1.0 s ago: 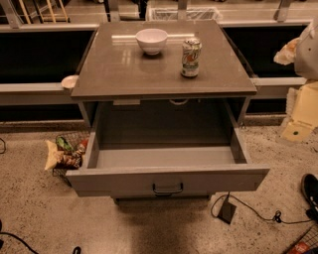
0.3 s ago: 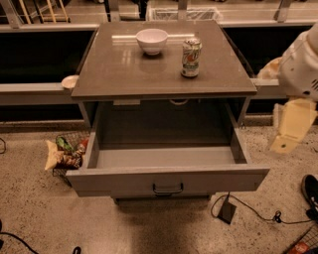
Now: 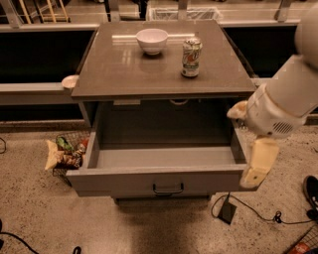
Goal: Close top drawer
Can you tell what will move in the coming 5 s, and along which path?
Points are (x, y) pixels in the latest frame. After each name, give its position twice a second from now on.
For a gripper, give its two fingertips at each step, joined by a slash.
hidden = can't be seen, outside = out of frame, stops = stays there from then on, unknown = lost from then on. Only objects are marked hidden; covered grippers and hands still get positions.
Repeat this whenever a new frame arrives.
grey top drawer: (167, 148) (167, 148) (167, 148) (167, 148) (167, 148) (167, 148) (167, 147) (167, 145) (166, 139) (166, 137) (166, 135)
robot gripper with tan fingers: (228, 115)/(243, 185) (214, 158)/(224, 193) (210, 193)/(214, 199) (208, 195)/(212, 201) (204, 201)/(209, 206) (201, 197)/(205, 203) (203, 191)/(207, 200) (205, 182)/(213, 204) (203, 165)/(222, 219) (201, 162)/(218, 211) (201, 160)/(212, 190)

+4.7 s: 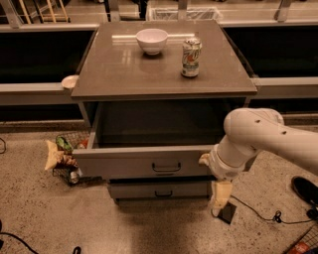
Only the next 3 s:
grey top drawer: (166, 136) (166, 134) (165, 132) (165, 130) (165, 127) (164, 123) (163, 119)
robot gripper with tan fingers: (200, 161)/(216, 209) (202, 160)/(210, 181) (206, 156)/(209, 163) (207, 151)/(210, 158) (208, 142)/(213, 160) (207, 131)/(216, 166) (207, 121)/(219, 172)

